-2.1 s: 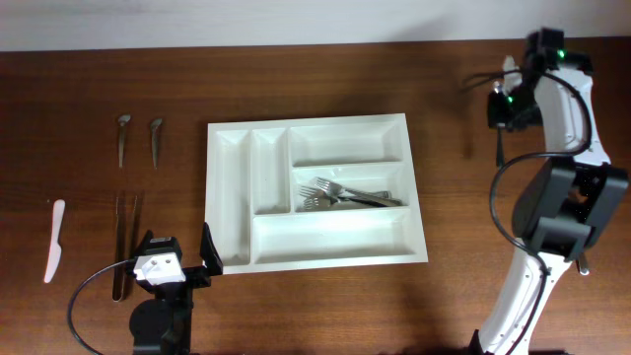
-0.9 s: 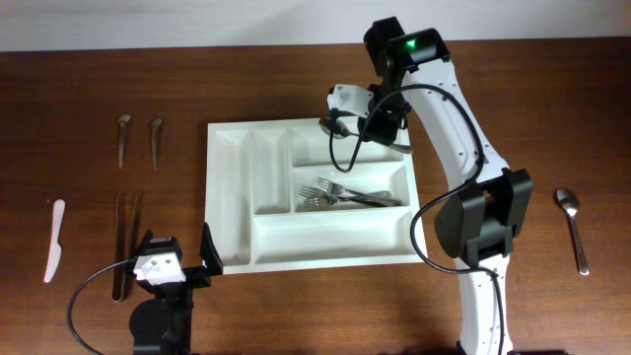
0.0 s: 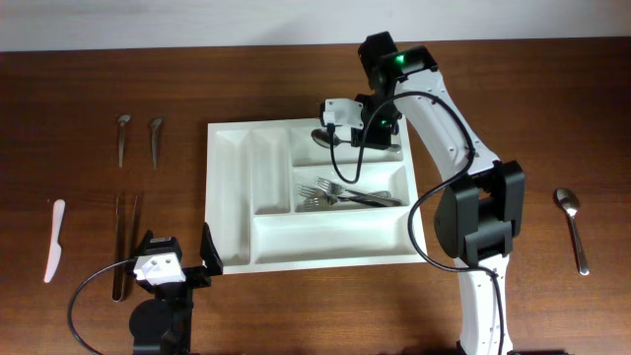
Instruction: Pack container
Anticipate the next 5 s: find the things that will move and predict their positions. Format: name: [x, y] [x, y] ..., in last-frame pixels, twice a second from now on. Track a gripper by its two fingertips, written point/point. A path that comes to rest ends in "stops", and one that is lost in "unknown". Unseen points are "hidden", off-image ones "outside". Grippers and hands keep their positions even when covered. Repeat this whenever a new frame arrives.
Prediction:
large metal spoon: [355, 142] [353, 147] [348, 153] stops
robot's right gripper: [353, 144]/[353, 143] [350, 147]/[350, 136] [363, 122]/[382, 86] [484, 68]/[539, 45] [520, 134]/[579, 123] [547, 186]/[600, 183] [581, 195]/[629, 186] [574, 204]/[623, 198] [564, 215]/[612, 214] [560, 229]/[607, 229] [559, 232]/[603, 234]

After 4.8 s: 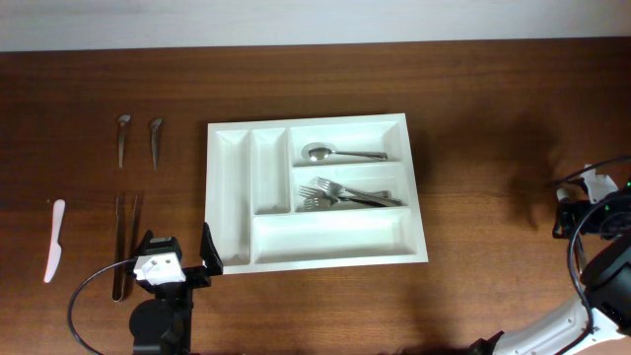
large metal spoon: [573, 230] [573, 230] [573, 230] [572, 230] [569, 223] [564, 195] [527, 153] [463, 147] [399, 141] [358, 141] [348, 147]
robot's right gripper: [557, 235]/[600, 237] [555, 234]/[598, 236] [557, 232]/[598, 234] [562, 229]/[581, 229] [565, 226]/[567, 226] [564, 219]/[565, 219] [504, 109]/[504, 109] [385, 117]/[385, 117] [367, 132]/[367, 132] [354, 143]/[354, 143] [359, 161]/[352, 127]

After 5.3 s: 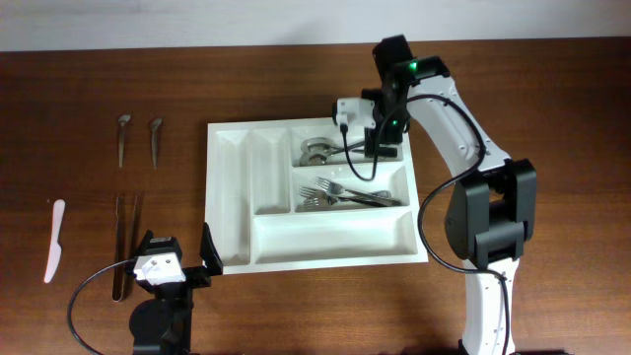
robot's left gripper: [152, 233]/[204, 225] [152, 233]/[204, 225] [152, 233]/[204, 225] [152, 233]/[204, 225] [152, 233]/[204, 225] [152, 233]/[204, 225] [163, 230]/[214, 227] [111, 244]/[175, 233] [112, 212]/[172, 215] [73, 220]/[131, 212] [60, 210]/[117, 211]
robot's right gripper: [368, 153]/[367, 112] [478, 85]/[523, 49] [595, 120]/outside [583, 177]/outside [575, 178]/[625, 188] stops

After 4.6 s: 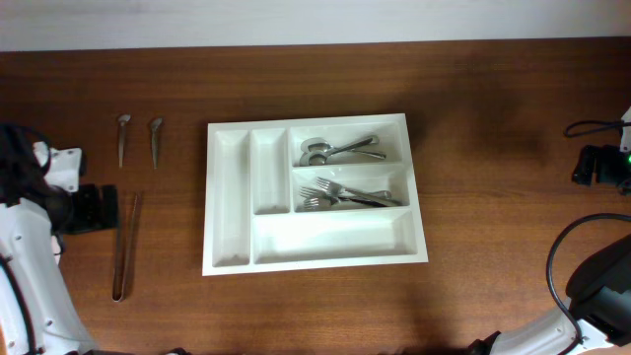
robot's left gripper: [62, 226]/[119, 215] [62, 212]/[118, 215] [78, 236]/[129, 226] [99, 244]/[145, 234] [103, 260]/[149, 250] [96, 253]/[143, 243] [102, 246]/[147, 237] [104, 251]/[149, 242] [102, 248]/[147, 240] [119, 240]/[143, 238] [124, 244]/[126, 244]

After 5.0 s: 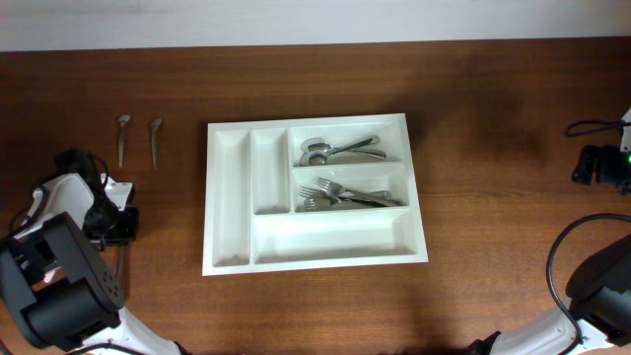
metal tongs: [121, 247] [161, 203] [211, 173] [299, 202] [343, 204] [346, 218] [347, 234] [344, 250] [344, 246] stops
robot's left gripper: [124, 244]/[126, 244] [118, 185]/[121, 186] [233, 164]/[235, 166] [318, 202]/[320, 205] [340, 205]/[340, 208] [342, 217]/[342, 220] [358, 236]/[358, 239] [347, 252]/[347, 258] [350, 231]/[349, 254] [351, 193]/[360, 237] [317, 106]/[345, 154]

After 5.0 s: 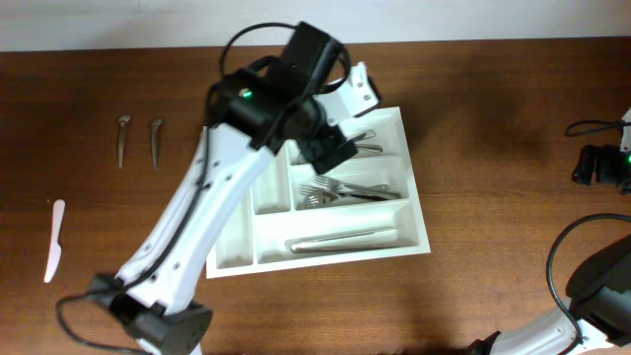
robot's left gripper: [317, 106]/[345, 154] [219, 75]/[274, 94] [137, 82]/[195, 86] [143, 123]/[190, 120] [142, 132]/[186, 129] [140, 122]/[184, 117] [136, 128]/[179, 120] [142, 140]/[184, 132] [136, 142]/[178, 133] stops

